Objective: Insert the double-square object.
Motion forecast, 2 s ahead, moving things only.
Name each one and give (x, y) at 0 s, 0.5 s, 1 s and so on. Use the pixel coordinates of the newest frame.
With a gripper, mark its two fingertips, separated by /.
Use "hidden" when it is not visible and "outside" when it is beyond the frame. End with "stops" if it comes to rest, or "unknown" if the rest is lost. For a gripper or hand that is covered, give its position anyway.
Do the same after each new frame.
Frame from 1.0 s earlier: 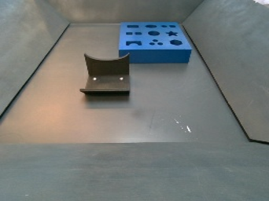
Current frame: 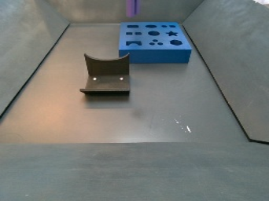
purple double-square peg: (133, 4) (133, 10) (135, 15) (135, 17) (132, 23)
robot gripper: outside (132, 8)/(132, 5) (132, 15)/(132, 12) (130, 18)/(131, 15) (128, 24)/(128, 21)

